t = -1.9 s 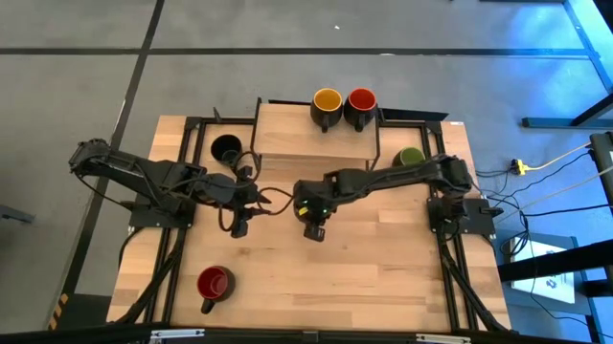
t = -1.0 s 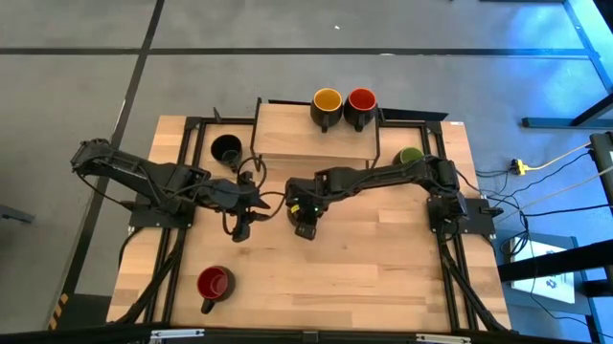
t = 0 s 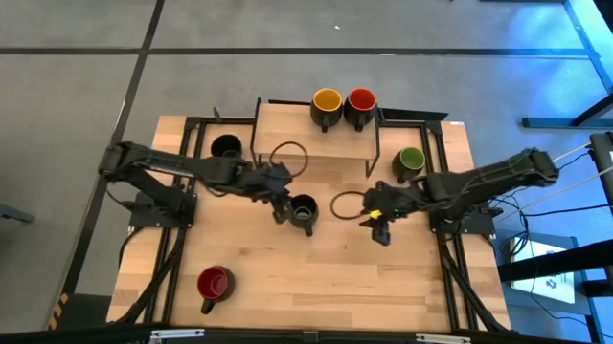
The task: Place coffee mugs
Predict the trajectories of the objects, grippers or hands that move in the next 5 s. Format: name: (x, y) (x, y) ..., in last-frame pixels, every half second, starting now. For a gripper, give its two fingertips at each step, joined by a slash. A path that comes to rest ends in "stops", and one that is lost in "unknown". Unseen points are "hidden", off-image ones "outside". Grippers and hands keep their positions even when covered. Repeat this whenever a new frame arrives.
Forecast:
black mug: (303, 213) (303, 213) (303, 215) (302, 220) (301, 211) (295, 148) (286, 99) (288, 99) (292, 106) (292, 112) (294, 112)
robot's left gripper: (291, 194)/(293, 198) (297, 196)/(300, 200) (297, 200)/(300, 205) (298, 203)/(298, 204) (296, 192)/(296, 192) (293, 134)/(293, 134) (272, 79)/(272, 79) (276, 85)/(276, 85) (283, 93)/(284, 93) (286, 99)/(287, 100) (286, 95)/(289, 98)
robot's right gripper: (360, 224)/(361, 215) (366, 224)/(368, 214) (366, 222)/(367, 212) (366, 221)/(367, 211) (366, 221)/(367, 211) (368, 217)/(370, 207) (374, 202)/(379, 194) (373, 198)/(379, 191) stops

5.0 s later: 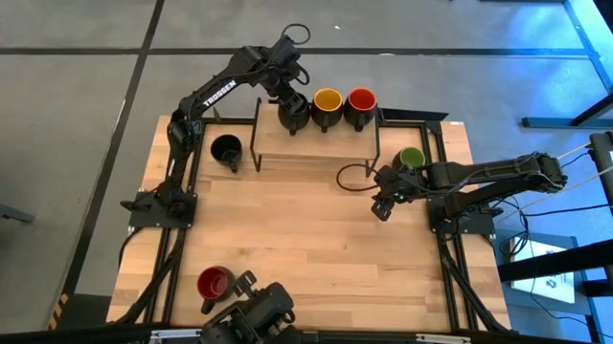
mug with green interior: (408, 164) (408, 164) (408, 164) (408, 164) (408, 164) (408, 164) (408, 164) (413, 168) (395, 200) (370, 183) (361, 153)
robot's left gripper: (286, 95)/(289, 98) (286, 89)/(290, 93) (281, 83)/(285, 88) (263, 116)/(266, 122) (250, 143)/(253, 148) (249, 149)/(251, 154) (250, 148)/(252, 154) (249, 148)/(252, 154) (251, 150)/(253, 156) stops
robot's right gripper: (372, 197)/(378, 190) (372, 197)/(378, 190) (371, 200)/(378, 190) (382, 196)/(390, 185) (405, 176)/(414, 169) (397, 171)/(407, 166) (401, 172)/(404, 170) (404, 177)/(404, 177) (394, 211)/(394, 211) (368, 198)/(368, 198) (357, 160)/(357, 160)

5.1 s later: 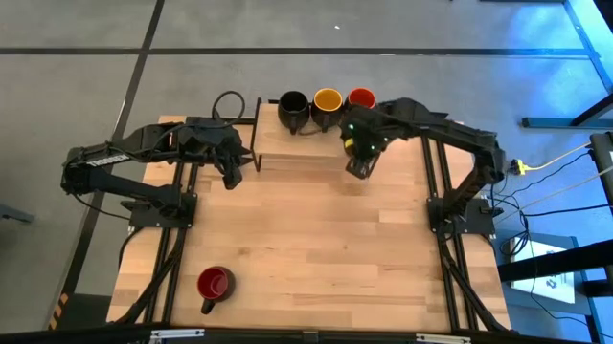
robot's right gripper: (356, 157)/(357, 157) (359, 153)/(359, 153) (357, 151)/(358, 149) (357, 148)/(360, 142) (356, 147)/(362, 137) (335, 117)/(342, 108) (325, 117)/(332, 107) (321, 116)/(329, 107) (302, 112)/(308, 102) stops

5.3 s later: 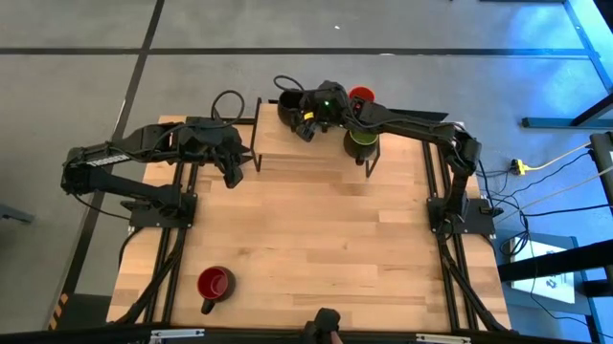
mug with dark red interior: (216, 287) (216, 287) (216, 287) (216, 287) (216, 287) (216, 287) (222, 287) (255, 274) (303, 238) (308, 237) (310, 236)
robot's left gripper: (251, 151)/(253, 157) (250, 152)/(252, 158) (233, 154)/(238, 163) (230, 204)/(231, 213) (213, 262)/(214, 272) (217, 265)/(218, 275) (220, 269)/(220, 273) (253, 249)/(253, 249) (300, 218)/(300, 218) (305, 218)/(305, 219) (306, 220)/(306, 226)
robot's right gripper: (297, 112)/(303, 101) (297, 118)/(302, 107) (330, 180)/(334, 168) (351, 209)/(355, 199) (357, 231)/(359, 219) (360, 239)/(362, 226) stops

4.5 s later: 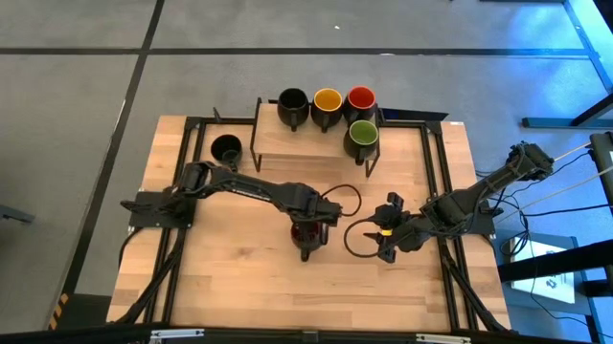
mug with dark red interior: (308, 237) (310, 236) (310, 236) (310, 236) (309, 234) (309, 232) (313, 222) (317, 183) (322, 150) (326, 142) (326, 142)
robot's left gripper: (305, 218)/(305, 219) (306, 220)/(306, 226) (280, 216)/(278, 223) (233, 208)/(232, 215) (227, 205)/(227, 212) (227, 206)/(226, 213) (226, 206)/(226, 213) (222, 200)/(222, 207) (223, 200)/(222, 207) (224, 194)/(224, 202) (224, 194)/(224, 202)
robot's right gripper: (364, 235)/(367, 222) (363, 237)/(366, 225) (343, 251)/(348, 240) (319, 253)/(330, 247) (307, 259)/(319, 257) (307, 248)/(316, 245) (317, 242)/(319, 242) (321, 200)/(324, 199) (325, 166)/(328, 165) (328, 155)/(331, 155) (328, 156)/(331, 155)

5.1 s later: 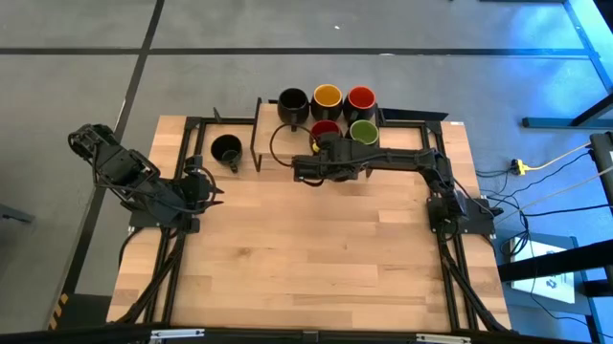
black mug: (227, 152) (227, 152) (227, 152) (227, 152) (227, 152) (227, 152) (227, 152) (227, 152) (227, 152) (224, 152) (218, 142)
robot's left gripper: (224, 194)/(224, 202) (224, 195)/(224, 202) (224, 195)/(224, 203) (225, 191)/(225, 203) (225, 190)/(225, 202) (230, 180)/(233, 191) (228, 157)/(235, 164) (234, 154)/(241, 159) (233, 153)/(239, 159) (234, 164)/(236, 167) (230, 155)/(230, 155)
robot's right gripper: (328, 156)/(331, 155) (324, 154)/(334, 153) (322, 150)/(333, 148) (322, 148)/(337, 144) (318, 142)/(337, 136) (337, 182)/(351, 166) (371, 193)/(384, 179) (377, 199)/(389, 185) (378, 197)/(390, 183) (379, 196)/(391, 182) (379, 201)/(391, 188)

